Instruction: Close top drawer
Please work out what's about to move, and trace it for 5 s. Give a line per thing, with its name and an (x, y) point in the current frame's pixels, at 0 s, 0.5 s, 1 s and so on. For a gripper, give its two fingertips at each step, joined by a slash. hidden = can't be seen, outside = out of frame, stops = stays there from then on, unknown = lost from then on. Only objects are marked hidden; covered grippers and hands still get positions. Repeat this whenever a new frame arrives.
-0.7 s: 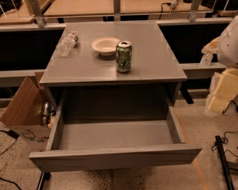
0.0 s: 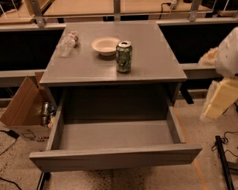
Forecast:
grey wooden drawer: (115, 130) (115, 130) (115, 130) (115, 130) (115, 130) (115, 130) (115, 130) (115, 129) (115, 128) (115, 123) (115, 120)
robot gripper with yellow fingers: (199, 62)/(203, 118) (192, 101)/(193, 127) (186, 121)/(187, 131) (180, 132)/(181, 137) (173, 145)/(172, 150) (167, 152)/(167, 157) (161, 157)/(162, 163) (157, 161)/(159, 166) (154, 164)/(156, 169) (150, 160)/(152, 165) (147, 155)/(148, 161)

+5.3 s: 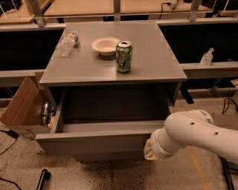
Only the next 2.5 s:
grey wooden drawer: (115, 118) (115, 112) (115, 110) (114, 100) (114, 96) (114, 95)
robot gripper with yellow fingers: (144, 153)/(146, 158) (144, 147)/(145, 152) (141, 134)/(142, 139) (140, 120)/(141, 125) (141, 109)/(141, 113) (141, 106)/(142, 110)

